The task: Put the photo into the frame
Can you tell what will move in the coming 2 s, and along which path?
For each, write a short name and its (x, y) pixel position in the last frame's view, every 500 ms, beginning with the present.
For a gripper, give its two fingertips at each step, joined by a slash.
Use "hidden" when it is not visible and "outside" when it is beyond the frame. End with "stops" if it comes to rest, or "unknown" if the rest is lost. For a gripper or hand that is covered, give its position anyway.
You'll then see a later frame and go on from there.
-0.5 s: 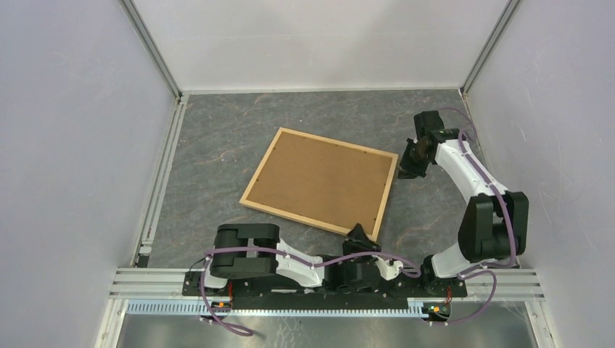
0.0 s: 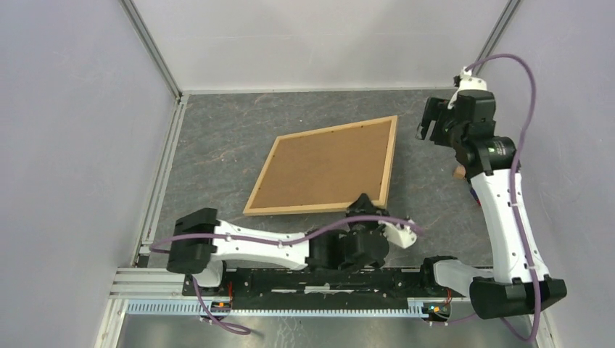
wooden picture frame: (329, 167) (314, 121) (342, 149) (365, 158) (370, 166)
robot's left gripper: (365, 194)/(368, 200) (312, 88)/(319, 91) (299, 102)/(302, 98) (316, 125)/(317, 121) (288, 142)/(304, 125)
robot's right gripper: (421, 126)/(449, 131) (455, 104)/(493, 115) (432, 119)/(467, 127) (419, 130)/(452, 135) (414, 143)/(446, 141)

